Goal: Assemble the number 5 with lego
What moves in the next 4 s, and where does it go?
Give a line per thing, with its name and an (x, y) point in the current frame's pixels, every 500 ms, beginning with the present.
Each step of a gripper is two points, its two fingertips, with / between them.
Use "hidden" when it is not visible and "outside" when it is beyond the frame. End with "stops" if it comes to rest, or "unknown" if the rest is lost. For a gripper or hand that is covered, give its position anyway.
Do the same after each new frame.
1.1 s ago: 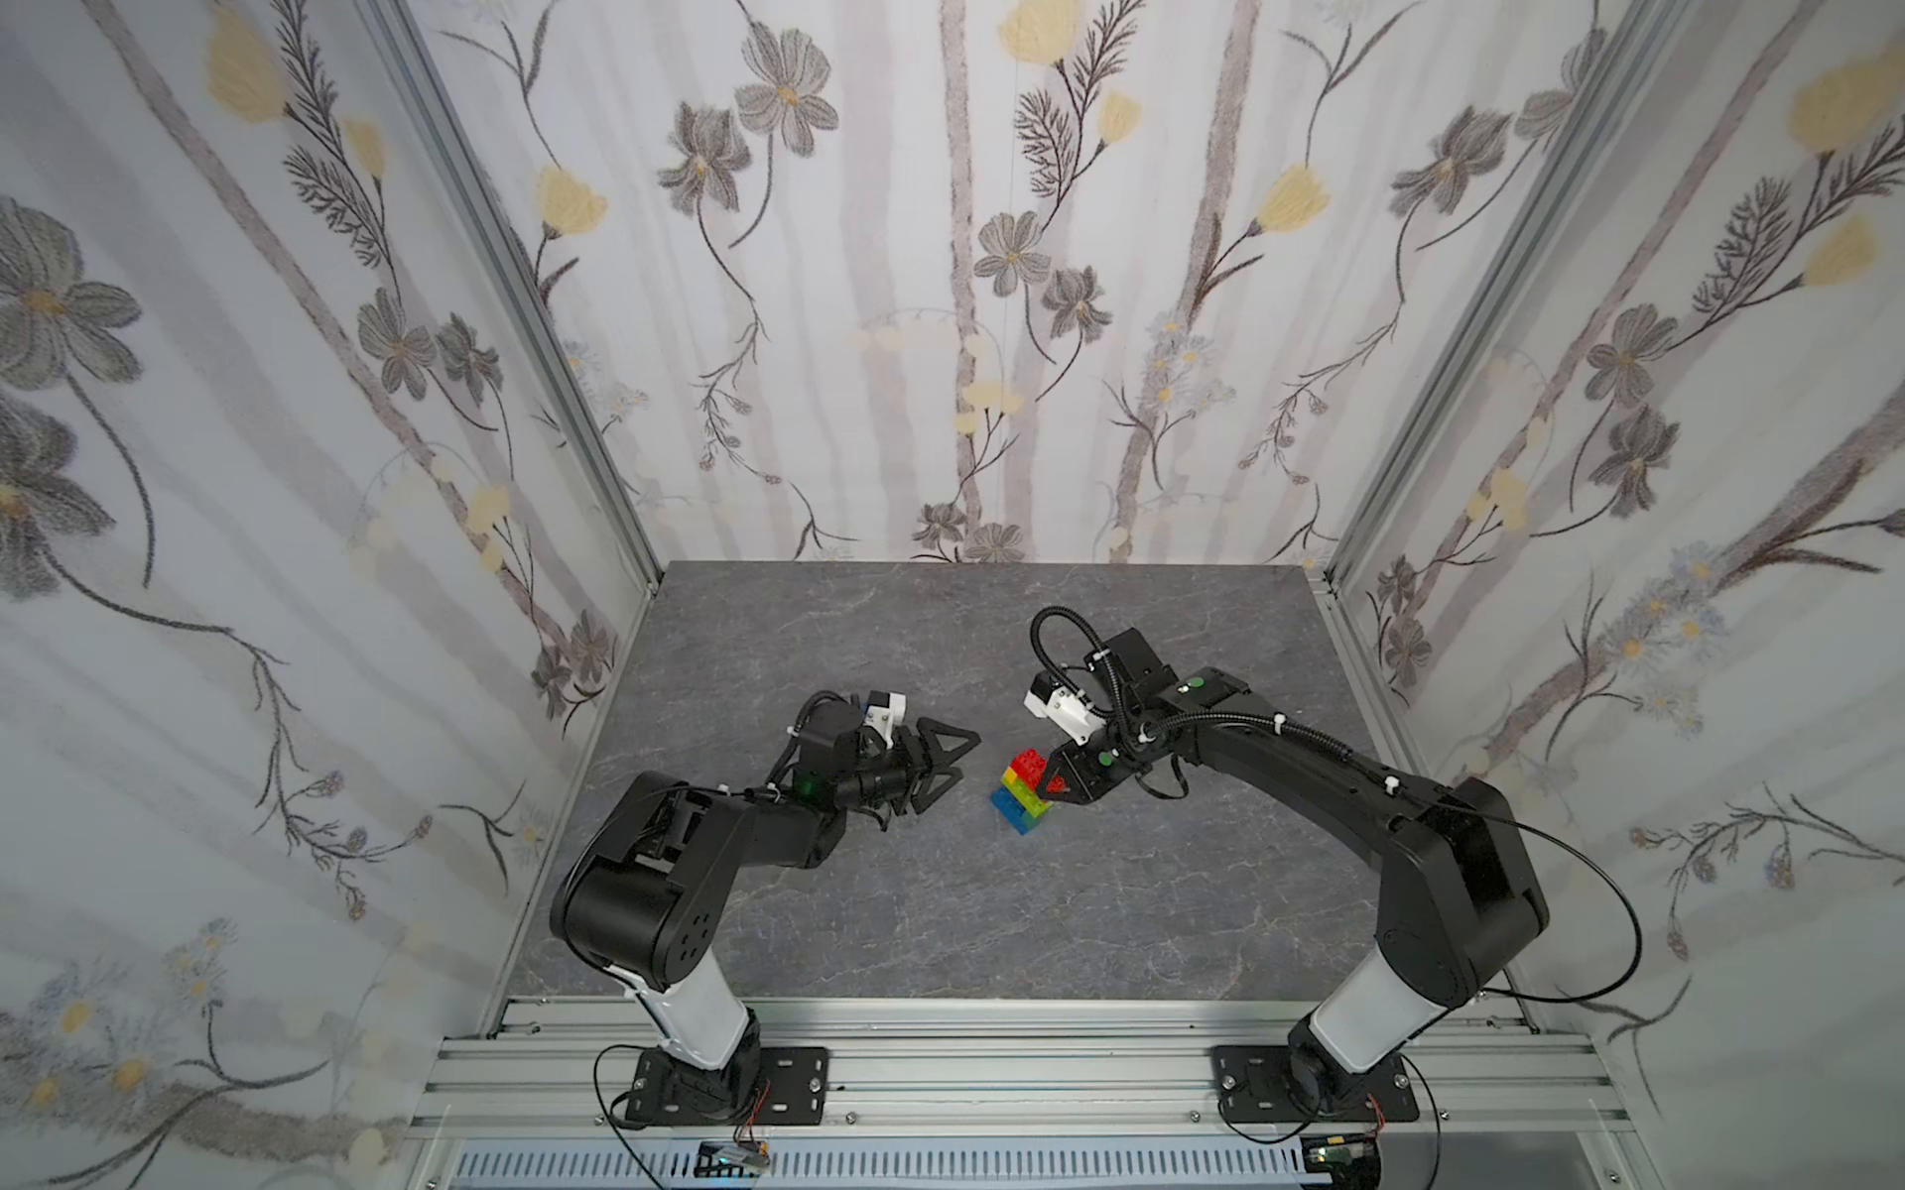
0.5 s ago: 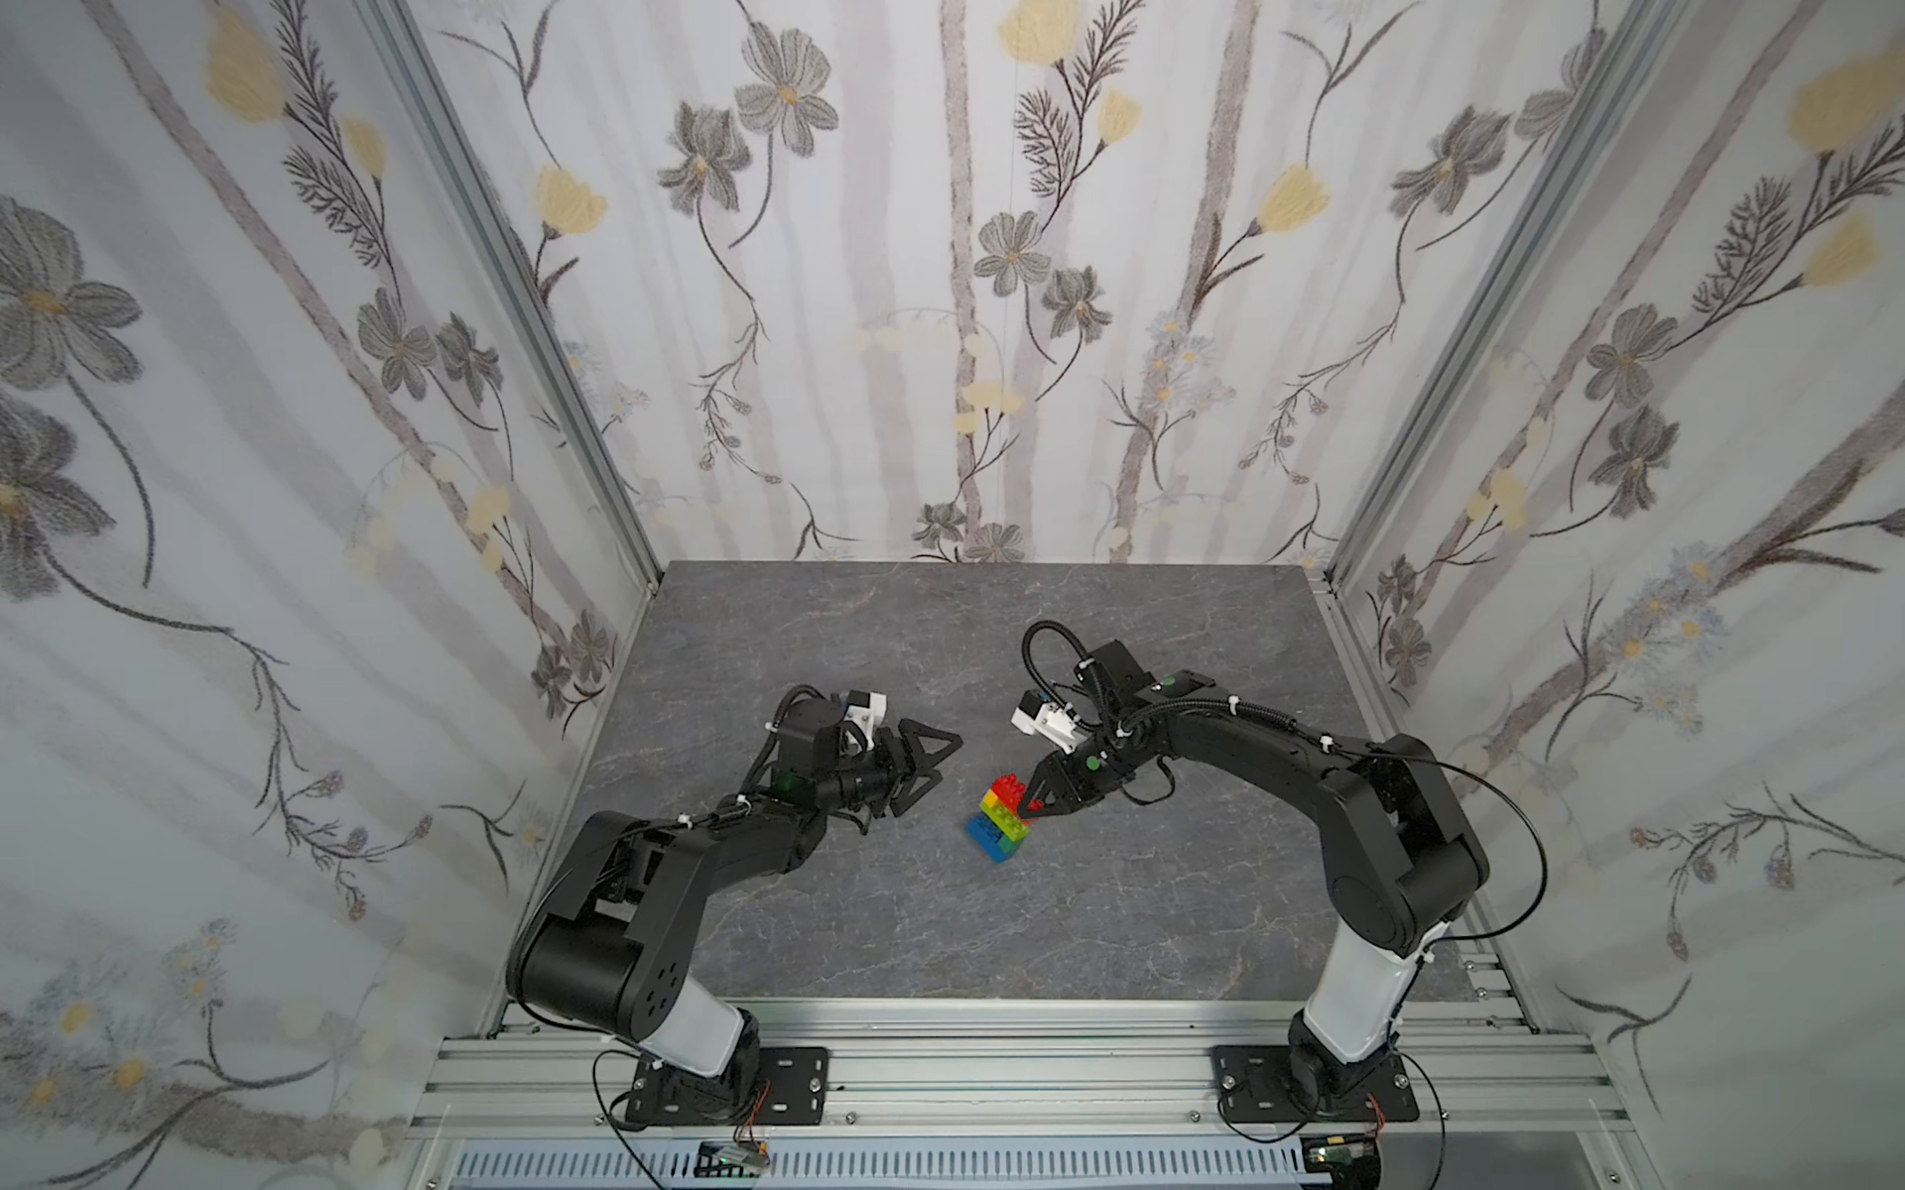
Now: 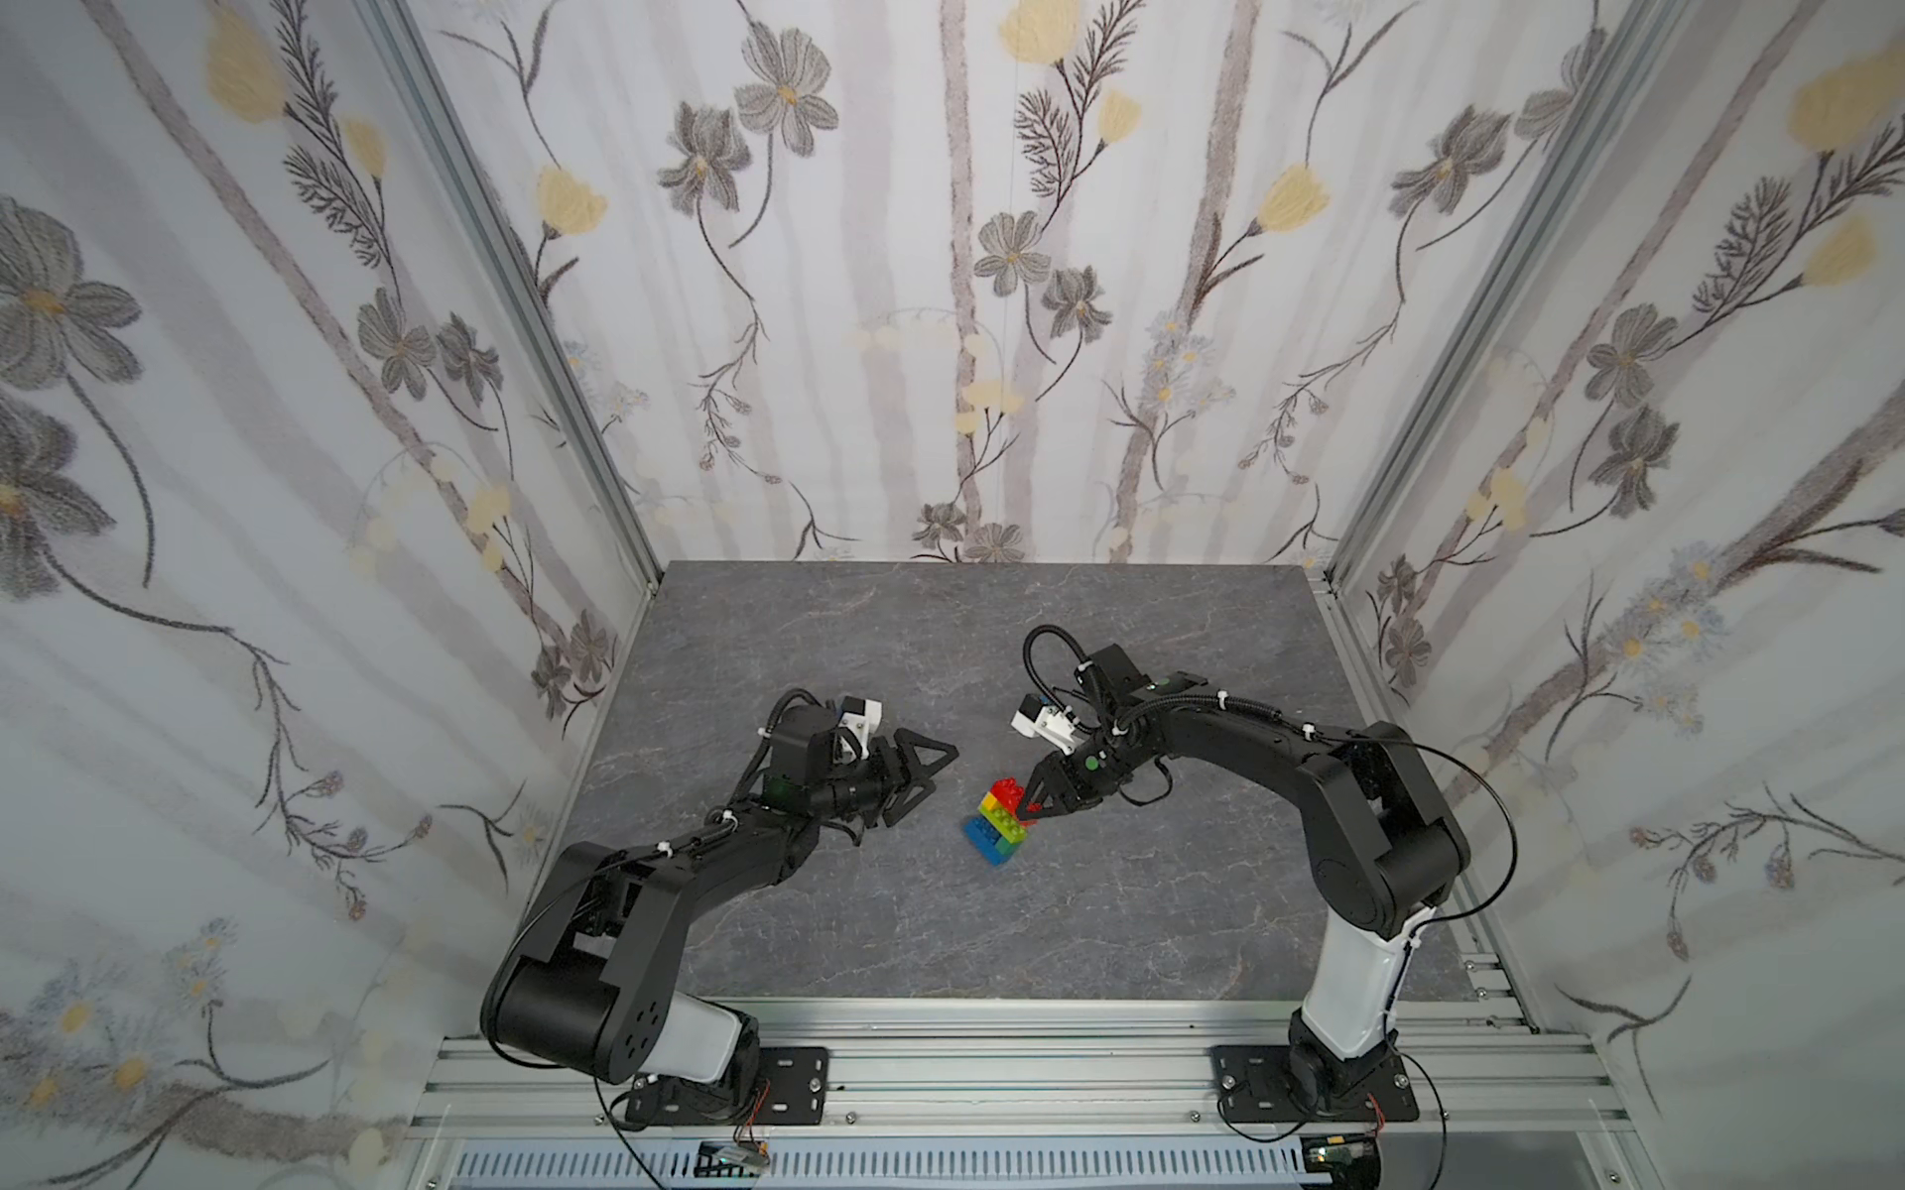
multicolored lego assembly: (1000, 821) (1006, 818) (1009, 818) (1012, 818) (1018, 806) (1030, 785) stops
robot's left gripper: (933, 781)/(953, 751) (924, 800)/(948, 770) (940, 852)/(963, 841) (980, 877)/(998, 874) (1015, 857)/(1032, 856) (1043, 831)/(1062, 829) (964, 770)/(1024, 766) (734, 732)/(810, 718) (728, 761)/(797, 751)
robot's right gripper: (1021, 815)/(1034, 811) (1026, 805)/(1046, 801) (1037, 798)/(1059, 792) (1079, 815)/(1102, 807) (1098, 829)/(1122, 821) (1111, 841)/(1137, 833) (1107, 787)/(1172, 772) (1205, 766)/(1286, 762) (1205, 754)/(1280, 751)

